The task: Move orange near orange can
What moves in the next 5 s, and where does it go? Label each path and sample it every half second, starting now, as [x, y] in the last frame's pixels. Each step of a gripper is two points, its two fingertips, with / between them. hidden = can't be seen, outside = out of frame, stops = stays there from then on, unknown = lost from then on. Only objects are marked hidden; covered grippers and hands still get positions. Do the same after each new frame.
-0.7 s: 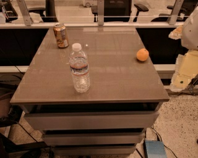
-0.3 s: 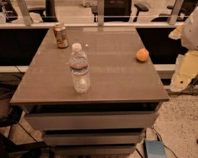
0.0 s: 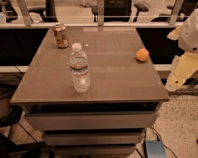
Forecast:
orange fruit: [143, 55] [143, 55] [143, 55] [143, 55] [143, 55] [143, 55] [143, 55] [143, 55] [137, 50] [130, 46] [118, 44]
robot gripper: [169, 89]/[168, 37] [157, 81]/[162, 36] [150, 74]/[160, 35] [145, 68]/[159, 35] [141, 65]/[157, 38] [139, 65]/[155, 40] [137, 62]/[148, 45] [138, 60]/[142, 50] [132, 55]/[135, 47] [125, 51]/[129, 43] [114, 49]/[117, 40]

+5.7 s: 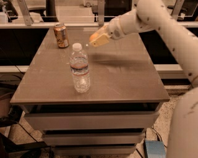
orange fruit: [95, 39] [84, 39] [78, 37] [75, 37] [72, 37] [73, 39] [73, 41] stops
robot gripper: [91, 44]/[94, 35] [80, 44]/[83, 35] [74, 42]/[77, 34] [71, 42]/[74, 34] [68, 42]/[71, 34] [69, 44]/[72, 36] [69, 45]/[72, 38] [69, 45]/[73, 38] [68, 51]/[81, 31] [72, 50]/[86, 31] [82, 48]/[97, 30]

